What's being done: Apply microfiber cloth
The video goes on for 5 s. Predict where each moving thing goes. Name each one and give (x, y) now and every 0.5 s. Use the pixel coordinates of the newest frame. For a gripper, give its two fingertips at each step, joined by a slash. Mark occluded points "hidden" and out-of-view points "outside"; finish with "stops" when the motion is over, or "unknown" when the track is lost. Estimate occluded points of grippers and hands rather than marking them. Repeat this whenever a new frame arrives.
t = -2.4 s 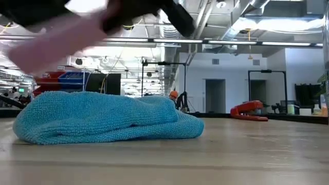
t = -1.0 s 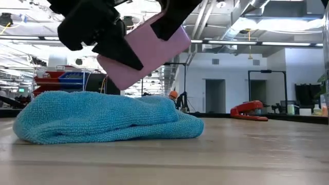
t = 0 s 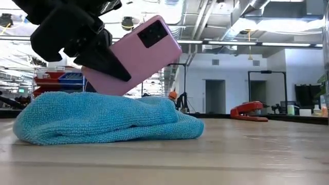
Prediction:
pink smartphone: (132, 59) (135, 55) (136, 52) (136, 50) (138, 49) stops
clear spray bottle: (327, 62) (327, 62) (326, 62) (325, 62) (321, 64) (317, 65) (313, 67) (313, 72) (308, 75) (312, 75) (319, 77)
left gripper: (130, 79)/(125, 73) (133, 76)/(128, 70) (134, 73)/(129, 68) (134, 73)/(128, 67) (136, 71)/(131, 65) stops

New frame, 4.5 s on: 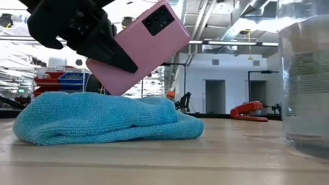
pink smartphone: (138, 49) (138, 49) (144, 40) (167, 7) (170, 2) (169, 3) (169, 5) (168, 5) (170, 3) (182, 1) (204, 0)
clear spray bottle: (312, 75) (319, 77) (319, 77) (318, 77) (315, 78) (312, 80) (312, 80) (309, 81) (304, 81) (304, 80) (311, 78)
left gripper: (137, 70)/(132, 65) (137, 70)/(132, 65) (145, 59)/(140, 54) (182, 2)/(177, 4) (180, 0)/(176, 0) (180, 0)/(176, 0) (179, 0)/(175, 0) (179, 0)/(175, 0) (179, 0)/(175, 0) (188, 0)/(184, 0) (207, 0)/(203, 0)

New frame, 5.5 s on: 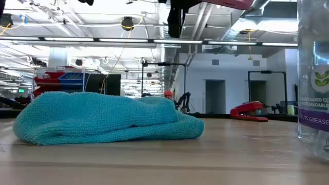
pink smartphone: (226, 0) (222, 2) (208, 6) (180, 4) (152, 1) (113, 1) (85, 31) (88, 66) (98, 83) (99, 85) (100, 86)
blue microfiber cloth: (107, 119) (107, 119) (107, 119) (107, 119) (107, 119) (107, 119) (107, 119) (115, 119) (122, 120) stops
clear spray bottle: (319, 76) (324, 72) (327, 67) (322, 69) (318, 71) (316, 72) (316, 72) (316, 72) (316, 72) stops
left gripper: (225, 0)/(221, 0) (224, 0)/(220, 0) (215, 0)/(210, 2) outside outside (98, 0)/(94, 0) (87, 34)/(84, 30) (87, 77)/(86, 70) (95, 98)/(95, 91) (96, 100)/(96, 93) (98, 102)/(98, 95)
right gripper: outside outside outside outside outside outside (149, 0)/(153, 17) (161, 17)/(167, 42) (168, 48)/(177, 75) (158, 85)/(167, 97) (148, 122)/(157, 118)

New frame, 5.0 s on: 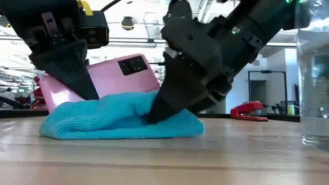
pink smartphone: (100, 86) (106, 78) (118, 59) (125, 46) (127, 34) (127, 28) (128, 23) (126, 14) (125, 15) (127, 13) (128, 22)
blue microfiber cloth: (122, 118) (122, 97) (131, 64) (125, 42) (134, 27) (143, 19) (135, 17) (134, 3) (150, 7) (173, 4) (166, 8)
left gripper: (98, 102)/(98, 95) (103, 90)/(102, 83) (116, 69)/(113, 64) (122, 54)/(119, 53) (126, 38)/(123, 42) (127, 28)/(124, 35) (129, 23)/(126, 29) (133, 11)/(130, 18) (133, 10)/(130, 17) (138, 12)/(134, 18) (140, 23)/(136, 28)
right gripper: (148, 122)/(157, 118) (143, 82)/(149, 81) (137, 27)/(144, 30) (138, 12)/(144, 16) (149, 5)/(154, 8) (158, 0)/(163, 0) (152, 0)/(157, 0) outside outside outside outside

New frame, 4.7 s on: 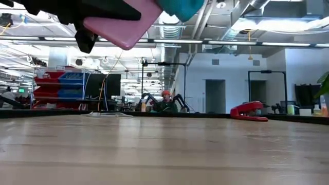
pink smartphone: (129, 14) (127, 28) (126, 25) (125, 21) (122, 4) (122, 19) (109, 30) hidden hidden hidden (118, 8)
blue microfiber cloth: (180, 3) (157, 12) (155, 10) (156, 10) (173, 11) (179, 33) (163, 73) (120, 62) (113, 58) (123, 65) (138, 75)
left gripper: (140, 17)/(136, 22) (140, 26)/(136, 32) (139, 23)/(135, 29) (138, 19)/(134, 25) (134, 4)/(130, 4) (131, 23)/(127, 26) (117, 32)/(114, 36) (119, 15)/(116, 21) (122, 5)/(119, 12) (125, 2)/(122, 9) (131, 2)/(127, 9)
right gripper: outside outside outside outside outside (204, 21)/(198, 18) (187, 29)/(181, 26) (146, 14)/(142, 15) (139, 9)/(135, 10) (152, 16)/(148, 16) (171, 29)/(166, 27)

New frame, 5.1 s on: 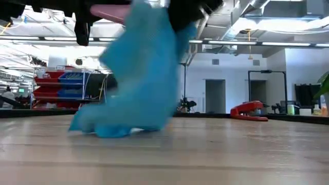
pink smartphone: (118, 8) (121, 7) (116, 8) (116, 12) (116, 15) (116, 20) (117, 19) (117, 15) (118, 16) (119, 19) hidden
blue microfiber cloth: (141, 77) (167, 105) (163, 116) (163, 116) (163, 121) (156, 110) (152, 76) (148, 38) (141, 29) (132, 29) (125, 36)
left gripper: (132, 2)/(128, 9) (133, 6)/(129, 12) (130, 5)/(125, 11) (128, 12)/(124, 18) (127, 17)/(123, 22) (126, 24)/(122, 28) (127, 20)/(123, 25) (128, 13)/(125, 19) (129, 13)/(126, 20) (130, 16)/(126, 23) (126, 11)/(122, 17)
right gripper: (175, 32)/(170, 29) (214, 73)/(209, 69) (208, 44)/(217, 35) (195, 72)/(210, 77) (191, 103)/(205, 104) (179, 86)/(187, 84) outside outside outside (164, 0)/(160, 0) (156, 0)/(154, 1)

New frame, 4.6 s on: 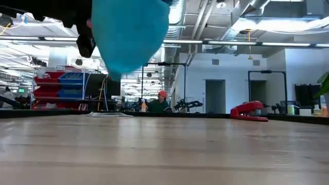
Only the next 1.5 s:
blue microfiber cloth: (130, 29) (124, 37) (117, 46) (113, 51)
left gripper: (131, 16)/(126, 23) (125, 10)/(121, 16) (119, 4)/(115, 8) (116, 0)/(112, 4)
right gripper: (164, 0)/(160, 0) (153, 1)/(153, 2) (142, 1)/(145, 3) (136, 2)/(141, 4)

